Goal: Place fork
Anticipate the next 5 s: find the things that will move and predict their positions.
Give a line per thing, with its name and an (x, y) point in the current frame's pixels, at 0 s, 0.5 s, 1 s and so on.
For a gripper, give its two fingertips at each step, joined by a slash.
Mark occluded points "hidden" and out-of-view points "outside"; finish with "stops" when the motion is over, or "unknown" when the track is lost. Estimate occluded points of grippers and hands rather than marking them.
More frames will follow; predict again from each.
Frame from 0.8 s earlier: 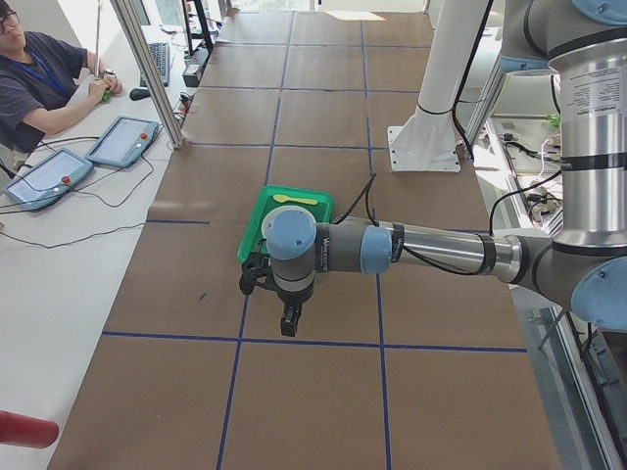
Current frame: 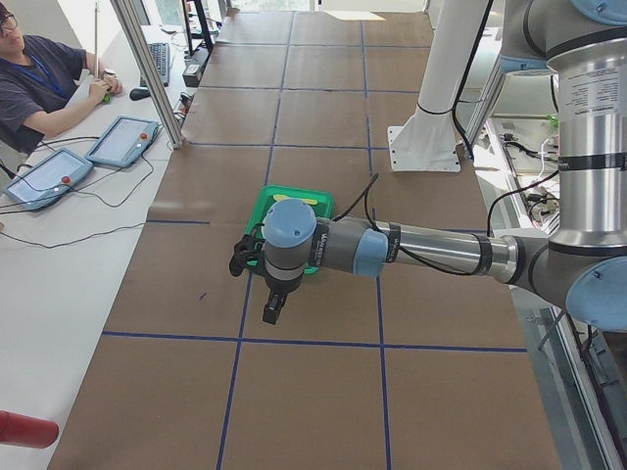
black robot gripper: (268, 324)/(271, 320) (263, 278)/(266, 274) (262, 247)/(265, 242) (274, 244)/(276, 239) (283, 243)/(285, 238) (288, 245)/(289, 239) (292, 245)/(293, 240) (294, 243)/(295, 239) stops

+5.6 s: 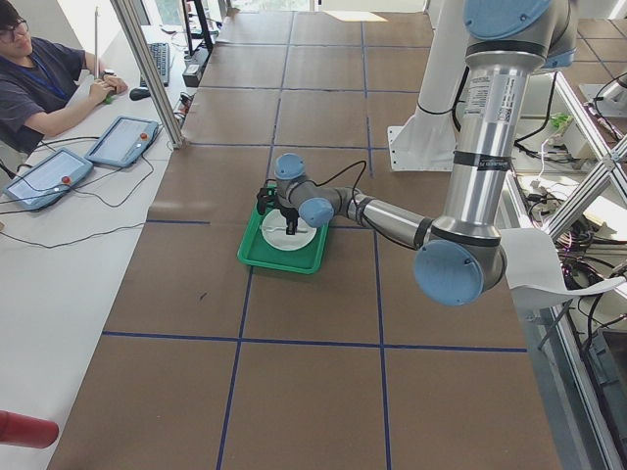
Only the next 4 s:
pale green plastic fork: (287, 229) (284, 239) (280, 248) (281, 252) (282, 256) stops
black robot gripper: (291, 235)/(291, 232) (289, 245)/(289, 242) (287, 255)/(287, 252) (280, 259)/(280, 255) (273, 263)/(274, 259) (272, 286)/(274, 281) (276, 324)/(279, 319) (279, 359)/(283, 354) (277, 356)/(281, 351)

